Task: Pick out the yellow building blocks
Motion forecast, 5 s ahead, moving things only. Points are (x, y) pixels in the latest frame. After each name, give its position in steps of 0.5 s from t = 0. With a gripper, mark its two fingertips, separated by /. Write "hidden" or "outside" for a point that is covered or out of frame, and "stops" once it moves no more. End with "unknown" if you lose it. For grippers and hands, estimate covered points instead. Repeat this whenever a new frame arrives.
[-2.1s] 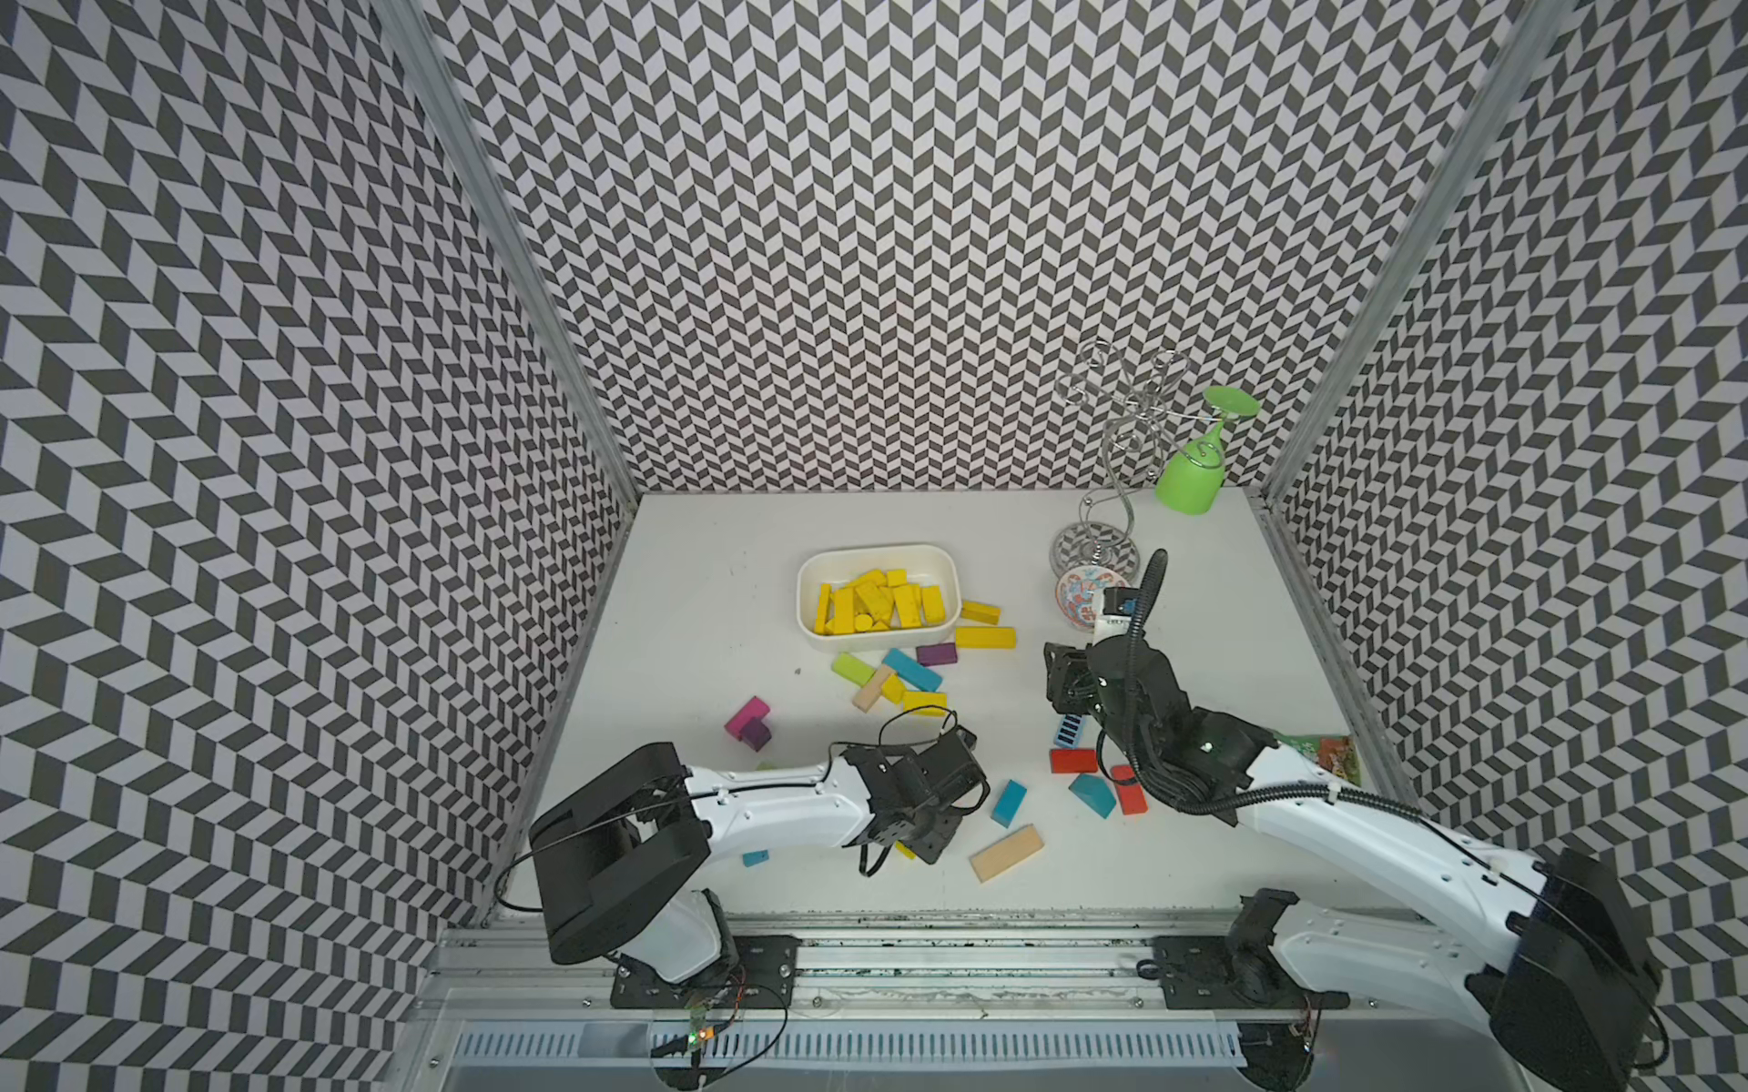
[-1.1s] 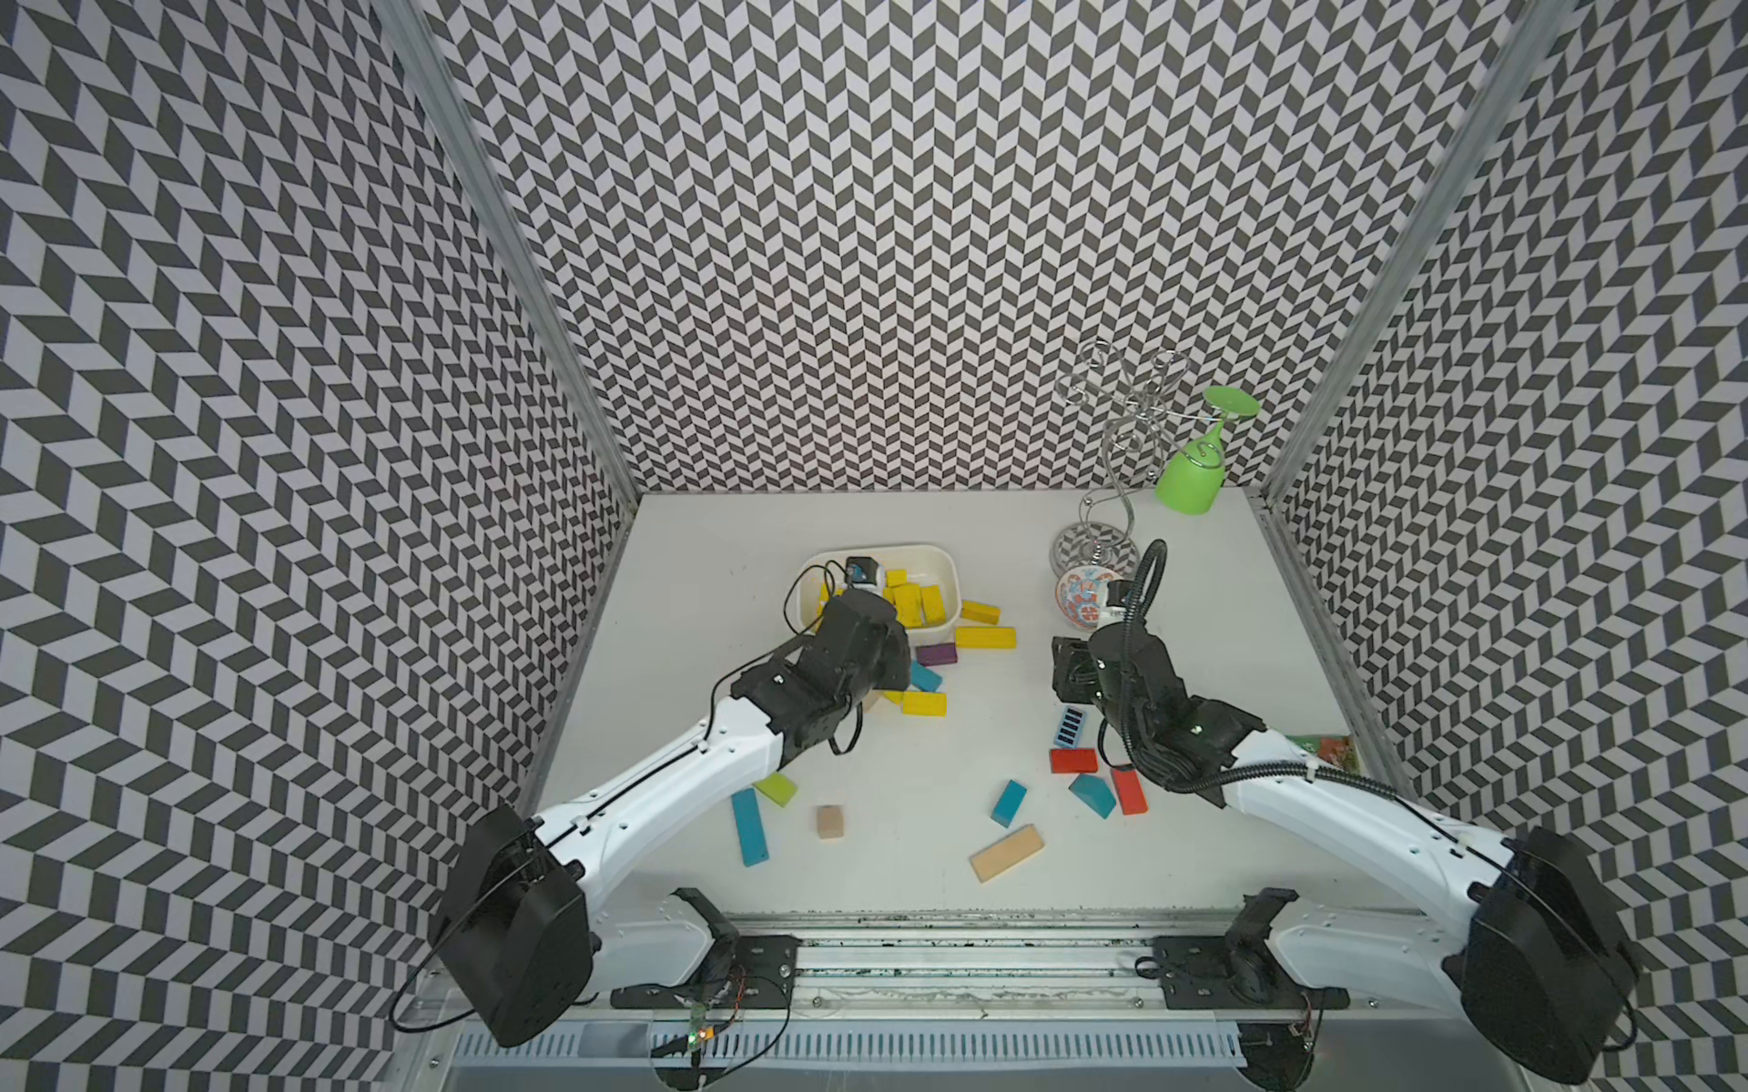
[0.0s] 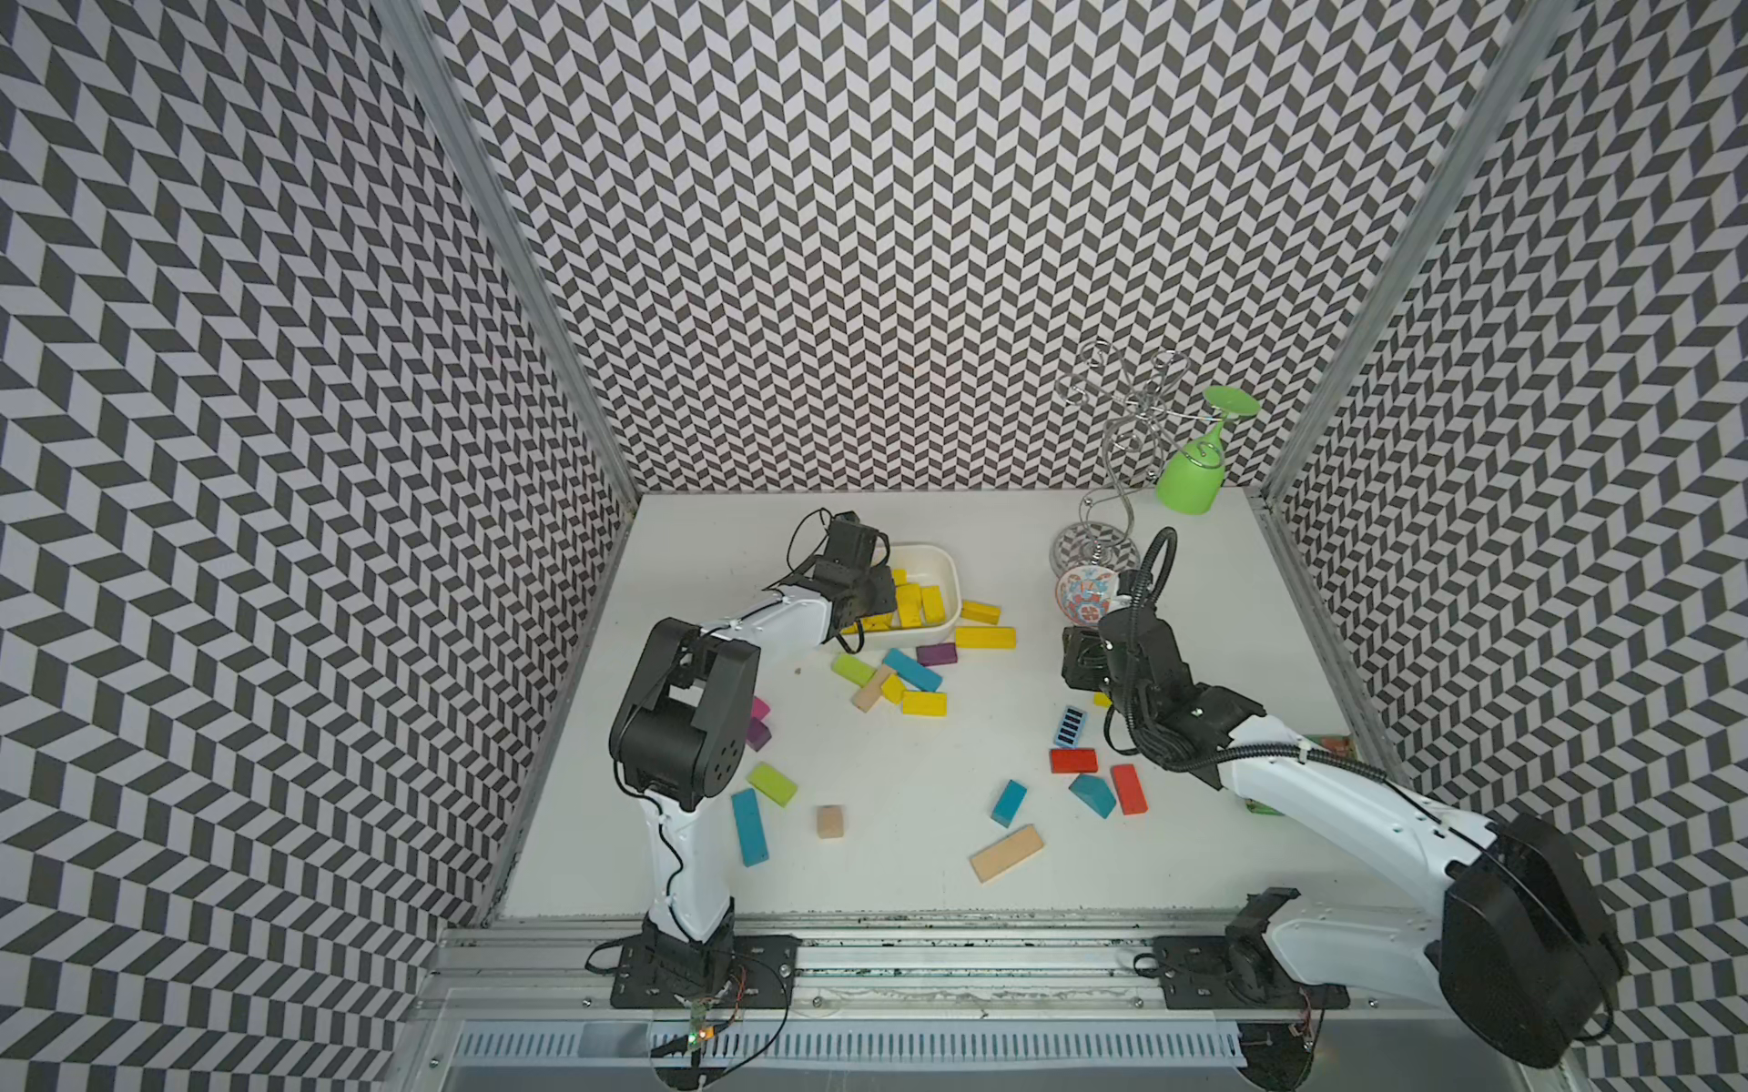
left gripper: (869, 603)/(890, 606) (864, 586)/(890, 589) (840, 595)/(863, 603) (821, 617)/(841, 629) (817, 622)/(836, 636) (817, 622)/(836, 636) (816, 625)/(835, 639) (813, 634)/(832, 647) (810, 642)/(829, 656) stops
right gripper: (1068, 680)/(1082, 661) (1078, 689)/(1091, 670) (1083, 697)/(1101, 683) (1080, 698)/(1107, 691) (1084, 698)/(1108, 695) (1085, 693)/(1106, 696) (1067, 677)/(1084, 680) (1008, 654)/(1019, 647) (948, 631)/(954, 615) (906, 621)/(907, 598) (895, 624)/(894, 597)

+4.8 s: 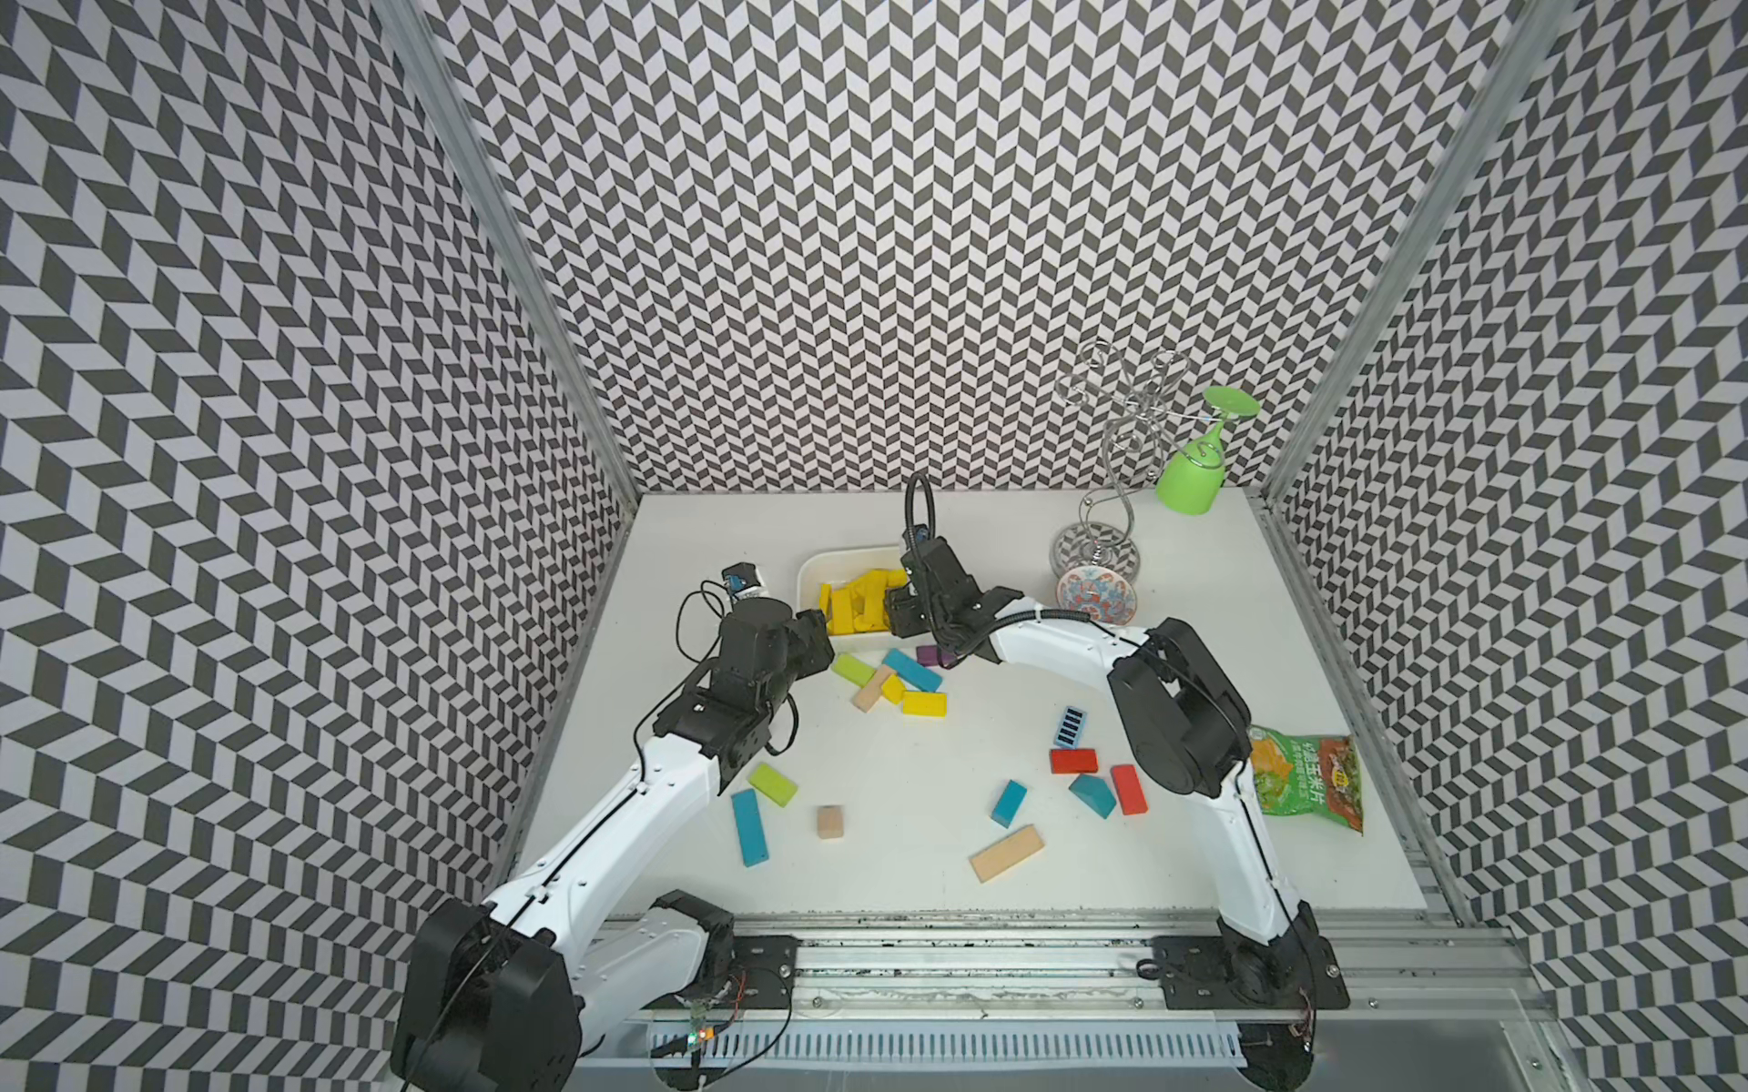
yellow rectangular block: (923, 704) (923, 704) (923, 704) (923, 704) (923, 704) (923, 704) (923, 703) (920, 696) hidden hidden (909, 617)
right gripper: (896, 628)/(896, 603) (893, 617)/(890, 587) (941, 692)/(950, 669) (936, 714)/(946, 689) (918, 722)/(927, 693) (912, 720)/(920, 694) (913, 716)/(921, 695) (913, 703)/(922, 682) (906, 670)/(915, 649) (898, 637)/(909, 617) (904, 636)/(918, 614)

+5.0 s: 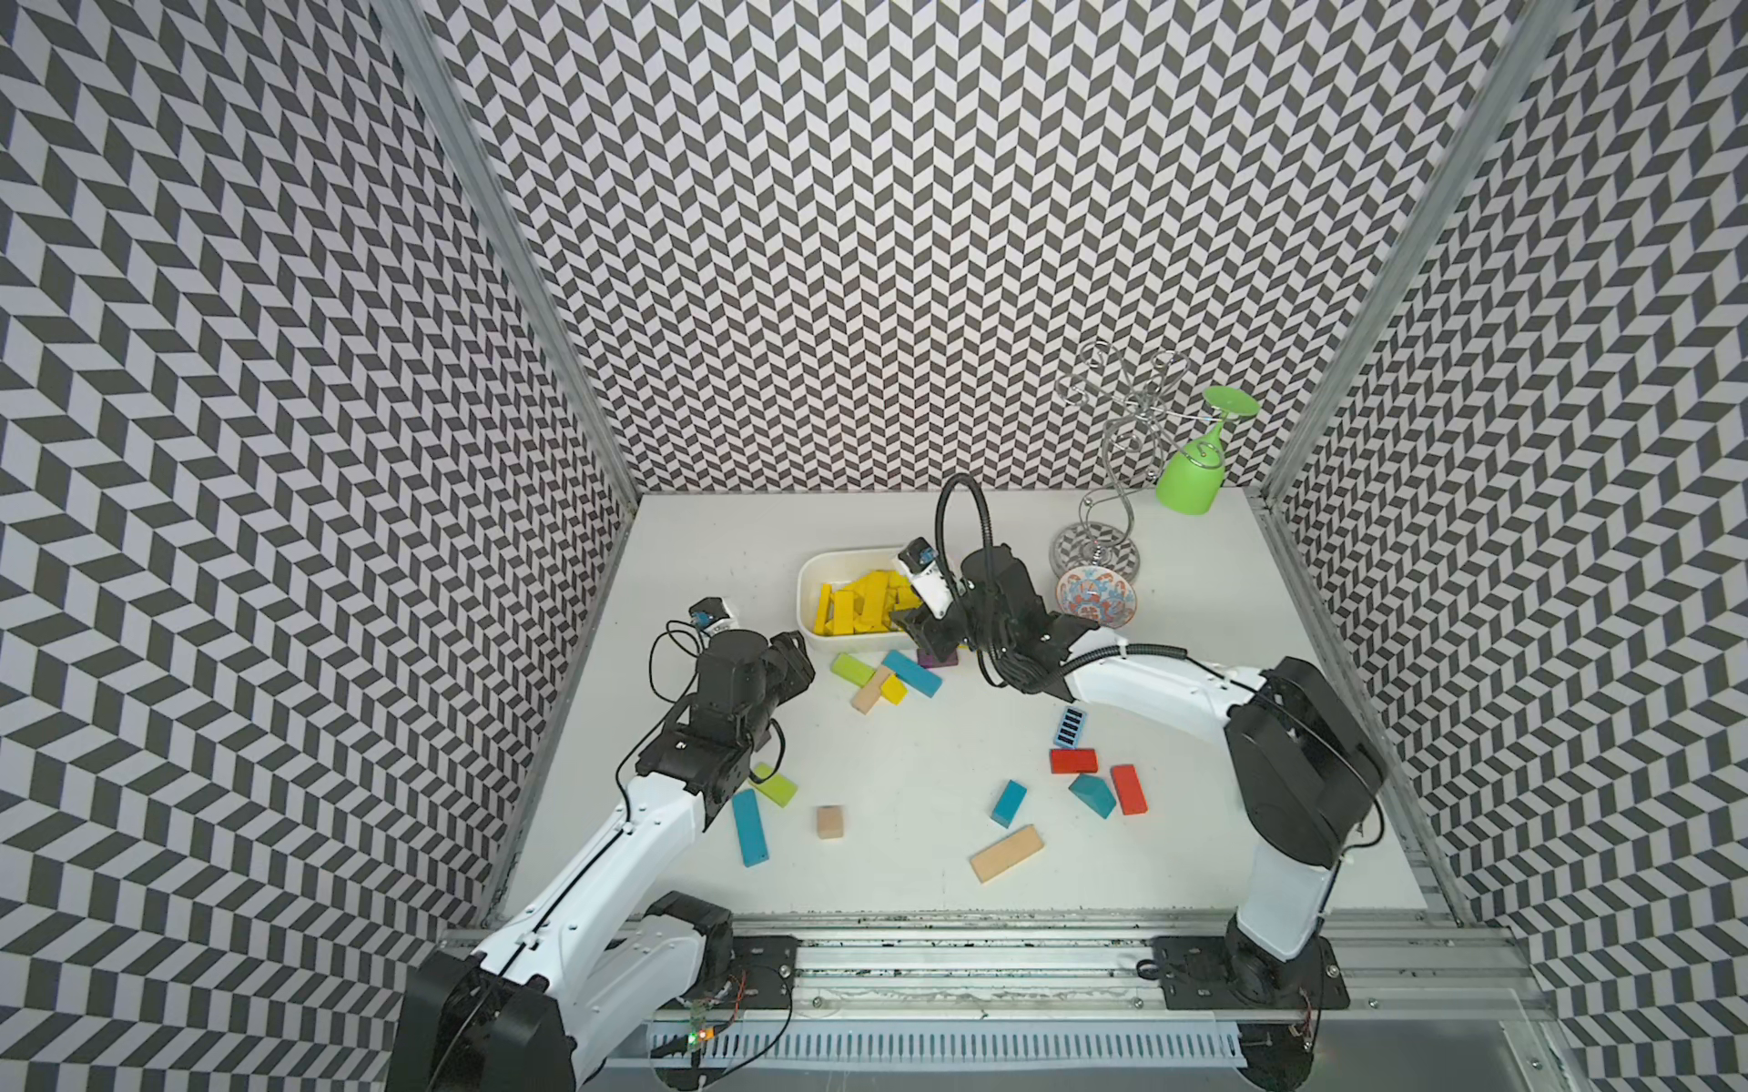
yellow cube block: (893, 688) (893, 688) (893, 688) hidden hidden hidden hidden (882, 617) stops
right gripper: (904, 636)/(918, 614) (893, 710)/(915, 691) (885, 704)/(904, 685) (885, 700)/(902, 683) (887, 697)/(903, 681) (877, 647)/(894, 631) (879, 629)/(895, 613) (906, 614)/(924, 596) (967, 616)/(984, 599) stops

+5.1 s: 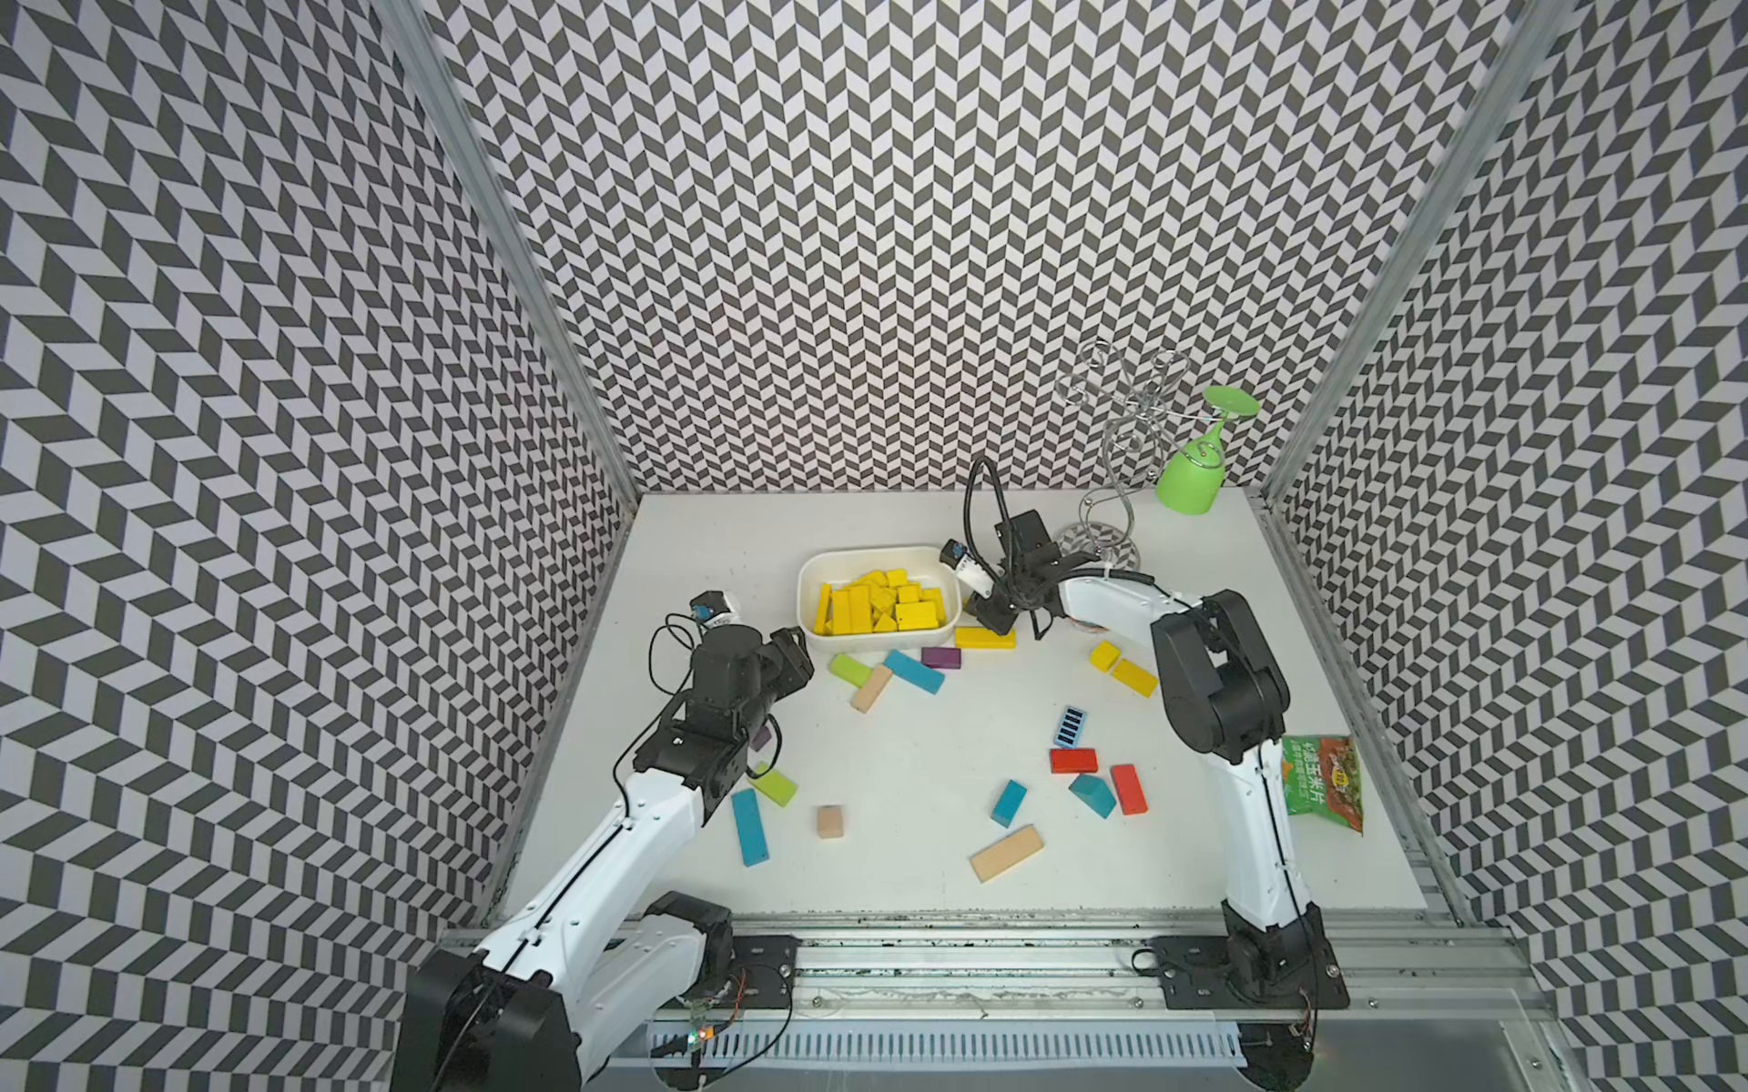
short yellow bar block: hidden hidden (961, 560) (909, 590) (907, 595) (912, 598) hidden hidden hidden hidden hidden
left gripper: (792, 663)/(811, 677) (792, 663)/(811, 677) (793, 664)/(812, 678) (797, 666)/(817, 680) (811, 658)/(828, 674) (849, 644)/(847, 672) (926, 672)/(938, 685) (974, 661)/(993, 673) (977, 636)/(992, 663) stops
right gripper: (970, 620)/(980, 601) (970, 604)/(981, 585) (955, 570)/(969, 551) (901, 598)/(915, 579) (896, 601)/(912, 579) (942, 609)/(959, 590) (1038, 650)/(1058, 638) (1093, 672)/(1112, 658) (1106, 678)/(1121, 658) stops

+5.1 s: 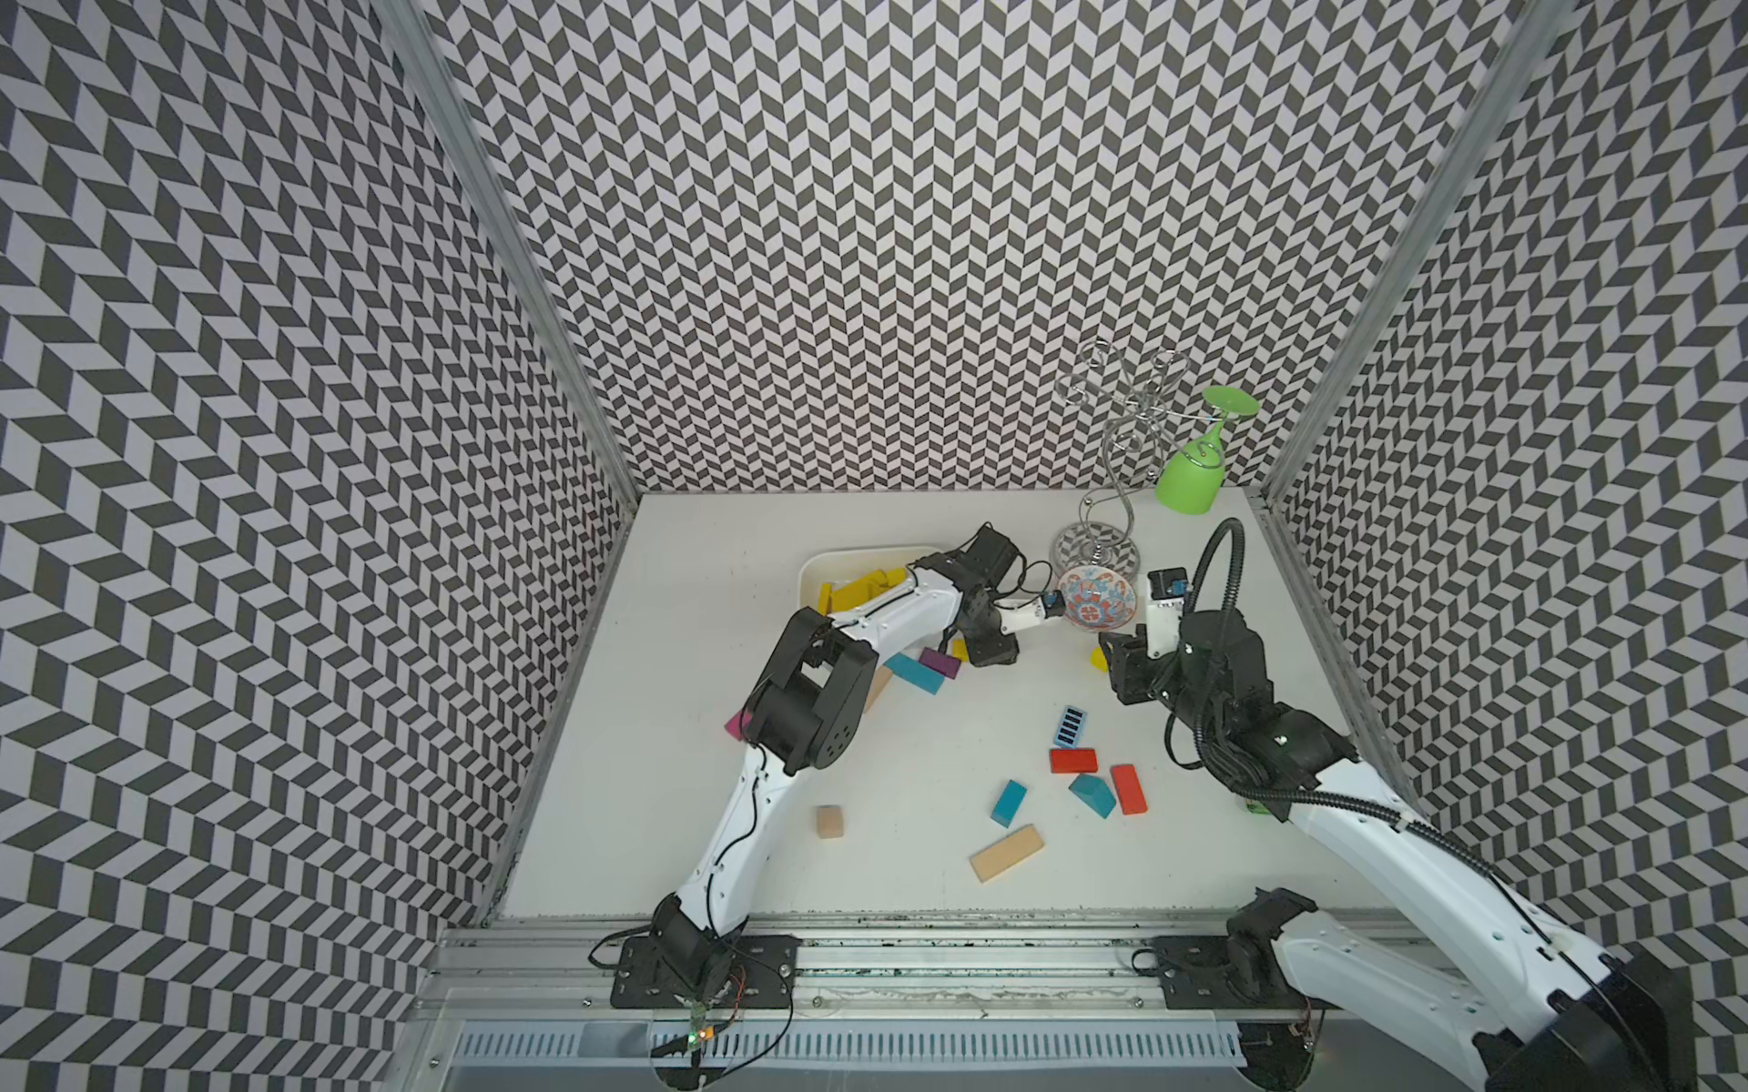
long yellow block: (978, 644) (975, 652) (970, 650) (1003, 586) hidden hidden hidden (817, 603) stops
left gripper: (975, 636)/(989, 661) (975, 644)/(989, 666) (970, 642)/(984, 664) (992, 583)/(1006, 605) (856, 571)/(875, 578) (824, 591)/(846, 591) (816, 596)/(841, 597) (812, 562)/(839, 567) (786, 600)/(810, 606) (781, 613)/(803, 624) (774, 612)/(795, 623)

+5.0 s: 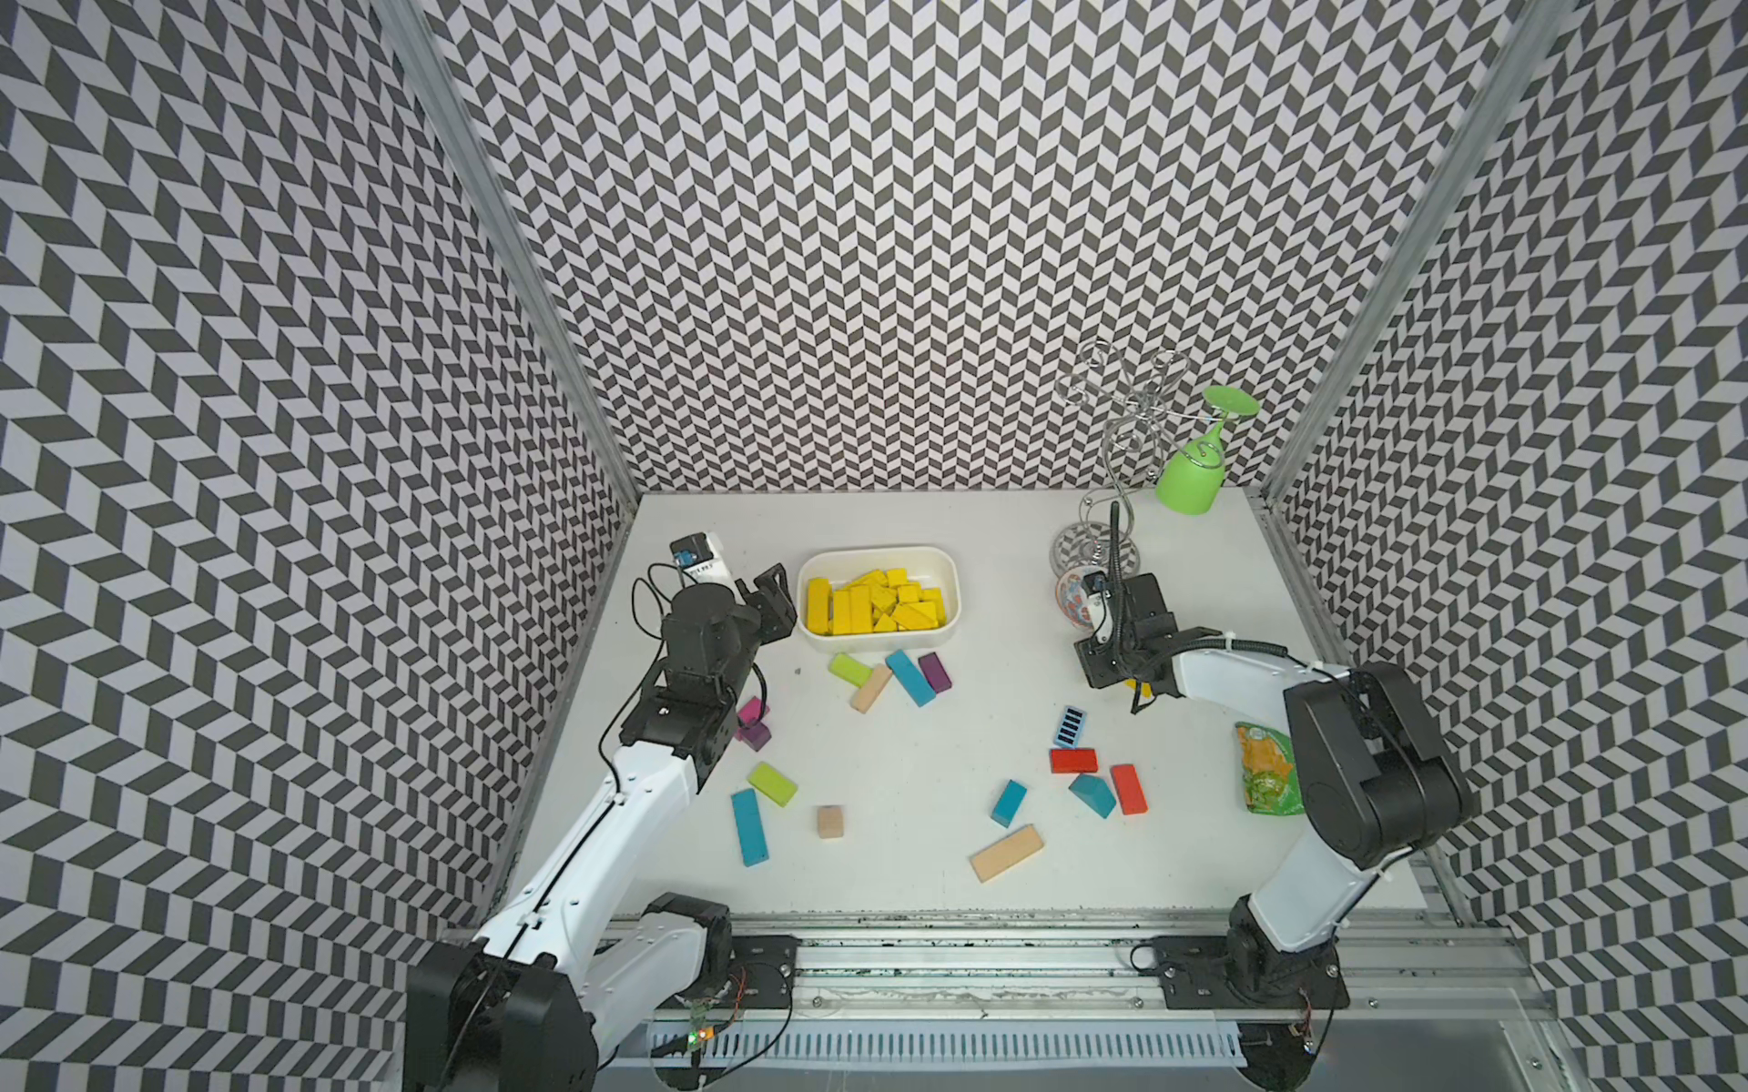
yellow cylinder block: hidden hidden hidden (1032, 637) (931, 606) stops
left gripper: (773, 612)/(795, 622) (770, 615)/(791, 626) (768, 620)/(790, 631) (770, 634)/(792, 645) (770, 648)/(791, 658) stops
right gripper: (1087, 669)/(1109, 650) (1089, 669)/(1108, 652) (1080, 666)/(1098, 649) (1027, 648)/(1043, 628) (926, 616)/(942, 597) (921, 615)/(938, 596) (976, 627)/(995, 609) (1103, 661)/(1123, 645) (1115, 676)/(1136, 659) stops

